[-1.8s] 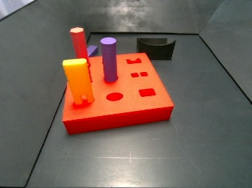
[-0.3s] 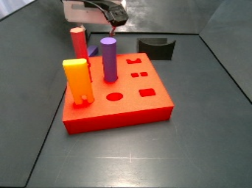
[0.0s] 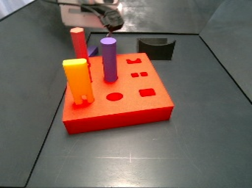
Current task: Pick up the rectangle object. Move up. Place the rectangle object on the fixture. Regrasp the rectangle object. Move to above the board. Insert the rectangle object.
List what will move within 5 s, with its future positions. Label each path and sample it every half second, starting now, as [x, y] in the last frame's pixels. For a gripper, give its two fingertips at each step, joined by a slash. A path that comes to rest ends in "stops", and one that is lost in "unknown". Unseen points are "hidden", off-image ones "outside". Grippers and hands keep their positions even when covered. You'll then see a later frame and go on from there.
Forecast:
purple rectangular block: [89, 53] [89, 53] [89, 53] [92, 55] [92, 54] [91, 52] [90, 44] [90, 33] [92, 19] [94, 6] [104, 0]
gripper: [107, 46]/[86, 45] [106, 50]/[85, 49] [109, 55]/[89, 53] [104, 54]/[95, 53] [102, 53]/[94, 52] [103, 52]/[94, 51] [102, 42]/[92, 41] [101, 31]/[91, 30] [100, 15]/[89, 14] [100, 1]/[88, 1] outside

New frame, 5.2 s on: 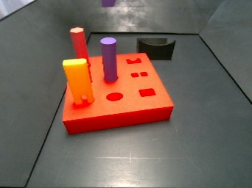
purple rectangular block: [110, 0] [122, 0] [135, 0] hidden hidden [158, 11] [157, 22] [157, 35] [156, 42] stops
gripper: outside outside [141, 0]/[129, 1] [150, 2]/[138, 2] [159, 2]/[147, 2] [162, 11]/[151, 11] [160, 32]/[150, 31] [159, 48]/[150, 48] [165, 50]/[144, 49] [169, 36]/[146, 35] [172, 21]/[148, 19]

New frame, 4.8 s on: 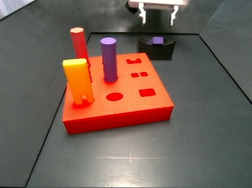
gripper: [171, 26]/[147, 25] [176, 13]/[149, 10] [180, 3]/outside [179, 2]/outside [178, 0]/outside outside outside [172, 6]/[146, 4] [168, 25]/[144, 26] [166, 40]/[143, 40] [166, 42]/[144, 42]

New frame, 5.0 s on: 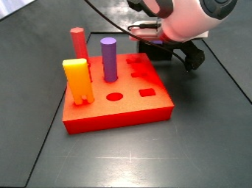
purple rectangular block: [154, 44] [157, 31] [159, 18] hidden hidden hidden hidden hidden hidden [134, 4] [147, 29]
gripper: [166, 42]/[144, 42] [160, 41]/[150, 41] [163, 23]/[152, 23] [167, 2]/[155, 3] outside outside outside outside outside outside [160, 27]/[141, 27]

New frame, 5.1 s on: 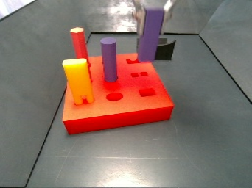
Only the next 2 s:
purple rectangular block: [150, 35] [151, 62] [150, 69] [151, 74] [152, 84]
gripper: [160, 34]/[142, 34] [160, 60]/[143, 62] [159, 68]/[142, 69] [159, 72]/[143, 74] [160, 84]/[145, 86]

